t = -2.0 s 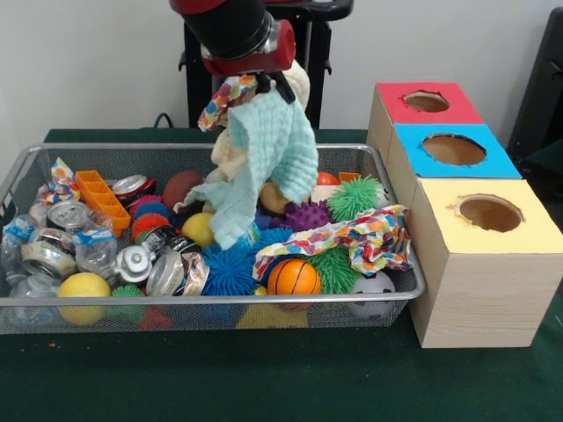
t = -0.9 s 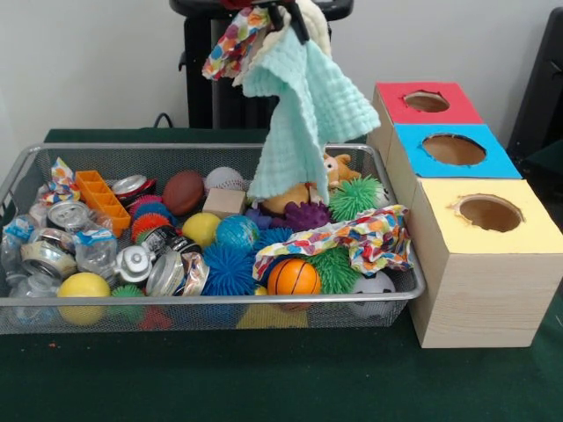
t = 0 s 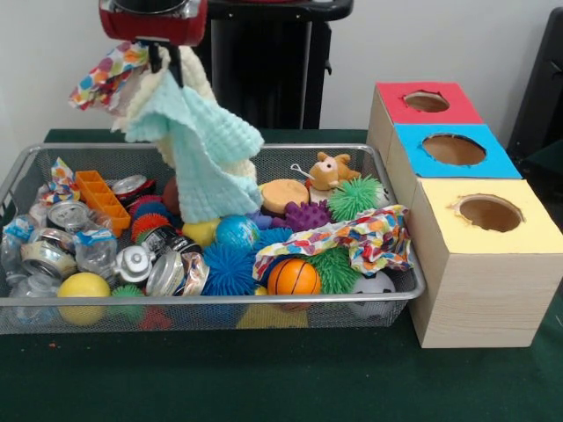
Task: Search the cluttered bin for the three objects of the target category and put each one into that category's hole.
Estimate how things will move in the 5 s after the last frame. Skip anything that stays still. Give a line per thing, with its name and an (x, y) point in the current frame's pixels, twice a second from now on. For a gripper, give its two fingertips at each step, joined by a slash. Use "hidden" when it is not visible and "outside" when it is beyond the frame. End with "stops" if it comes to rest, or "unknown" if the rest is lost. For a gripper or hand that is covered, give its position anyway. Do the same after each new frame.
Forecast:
mint green cloth: (201, 146) (172, 212) (167, 211) stops
cream cloth: (186, 119) (159, 191) (164, 190) stops
crumpled polka-dot paper: (110, 78) (40, 201) (39, 198) stops
gripper: (162, 89)/(162, 89) (139, 114)/(102, 110) (129, 118)/(91, 112) (190, 106)/(154, 103) (267, 109)/(234, 104) (285, 135)/(255, 128) (279, 159)/(252, 151) (297, 154)/(273, 146) (324, 143)/(301, 135) (320, 161)/(297, 153) (322, 170)/(299, 163)

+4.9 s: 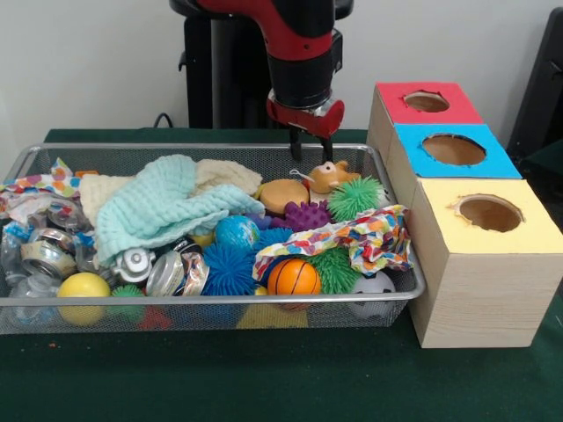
small brown plush animal: (333, 177) (333, 178) (344, 171) (336, 171) (336, 171) (336, 171) (336, 171) (335, 172) (324, 174) (302, 177) (296, 174)
toy hamburger: (284, 197) (284, 197) (284, 197) (284, 197) (284, 197) (284, 197) (284, 197) (284, 197) (282, 197) (275, 198) (271, 199)
gripper: (320, 168)/(297, 161) (326, 172)/(304, 165) (341, 162)/(319, 156) (360, 152)/(336, 148) (362, 151)/(338, 147) (365, 152)/(341, 147) (364, 152)/(341, 147) (363, 152)/(339, 148) (329, 171)/(306, 166) (304, 182)/(281, 176) (289, 183)/(284, 182)

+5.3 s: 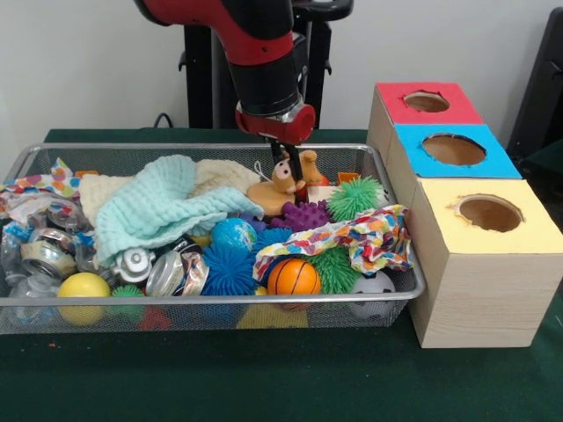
small brown plush animal: (296, 171) (311, 118) (356, 77) (408, 68) (439, 73) (443, 73) (440, 74) (436, 78) (432, 84) (430, 89) (430, 91)
gripper: (288, 178)/(284, 177) (302, 128)/(297, 127) (341, 89)/(337, 89) (402, 76)/(397, 76) (432, 82)/(427, 82) (436, 81)/(431, 82) (431, 83)/(426, 83) (427, 84)/(422, 84) (423, 91)/(418, 91) (418, 93)/(410, 94) (420, 94)/(394, 96)

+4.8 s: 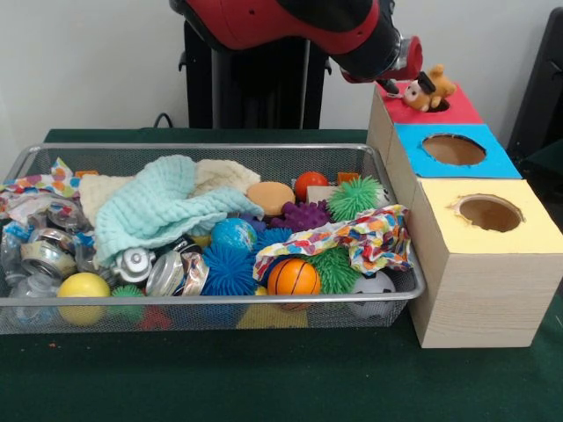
gripper: (422, 93)/(397, 95) (418, 94)/(392, 96) (427, 88)/(401, 92) (429, 87)/(403, 91) (429, 87)/(408, 90) (422, 90)/(422, 90) (424, 90)/(424, 90) (424, 91)/(424, 91) (422, 97)/(422, 97) (418, 98)/(418, 98) (409, 96)/(409, 96)

